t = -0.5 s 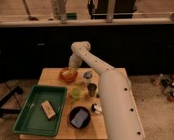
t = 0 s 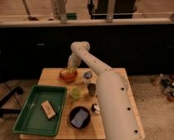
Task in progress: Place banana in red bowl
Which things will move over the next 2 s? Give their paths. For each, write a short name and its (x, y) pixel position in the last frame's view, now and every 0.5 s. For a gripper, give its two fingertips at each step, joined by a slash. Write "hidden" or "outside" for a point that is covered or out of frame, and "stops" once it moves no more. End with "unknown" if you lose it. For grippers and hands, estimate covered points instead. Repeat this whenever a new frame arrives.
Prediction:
yellow banana: (66, 72) (65, 72) (66, 73) (68, 75) (69, 76)
robot's right gripper: (70, 72)/(69, 71) (69, 73)/(67, 70) (71, 77)/(65, 67) (72, 78)/(65, 66) (73, 78)/(67, 65)

